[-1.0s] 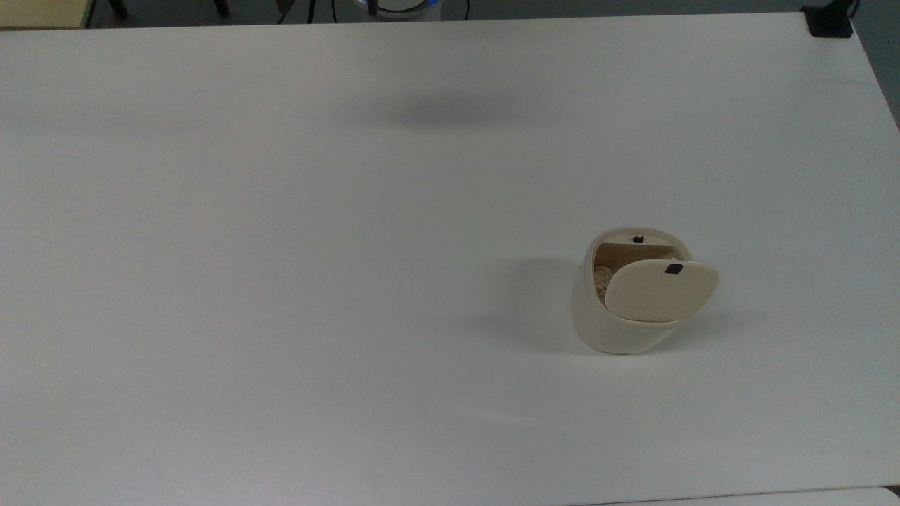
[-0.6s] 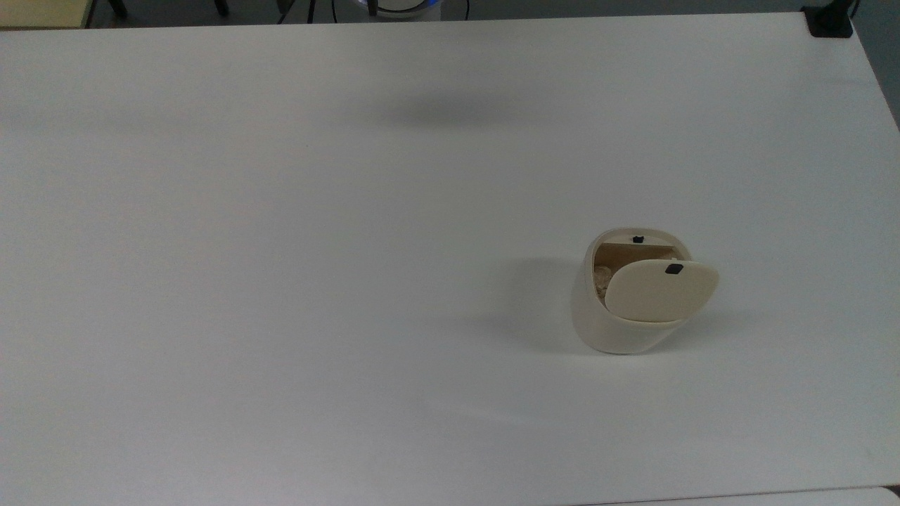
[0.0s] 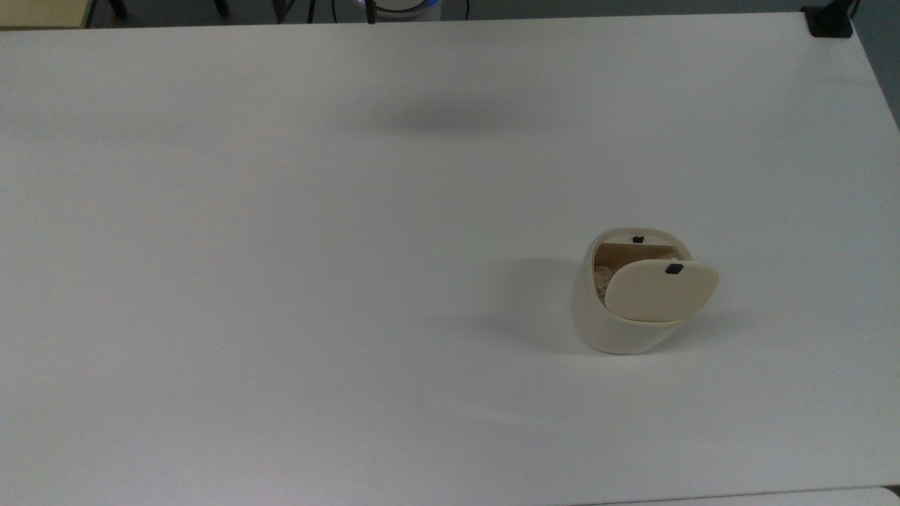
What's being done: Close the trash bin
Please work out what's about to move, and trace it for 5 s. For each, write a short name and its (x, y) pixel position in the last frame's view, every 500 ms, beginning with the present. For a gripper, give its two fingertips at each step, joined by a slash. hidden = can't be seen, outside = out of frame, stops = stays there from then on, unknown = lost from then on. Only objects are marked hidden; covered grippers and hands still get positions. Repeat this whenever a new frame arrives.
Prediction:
cream trash bin lid: (661, 291) (661, 291) (661, 291) (661, 291) (661, 291) (661, 290) (657, 281) (649, 274) stops
gripper: (285, 18)/(368, 21) (354, 55)/(434, 66) (518, 173)/(569, 188) (617, 270)/(618, 270) (680, 287)/(680, 287) (685, 288)/(685, 288) (685, 263)/(685, 264) (657, 242)/(657, 242) (635, 244)/(635, 244) (631, 241)/(632, 242) (555, 150)/(556, 151)

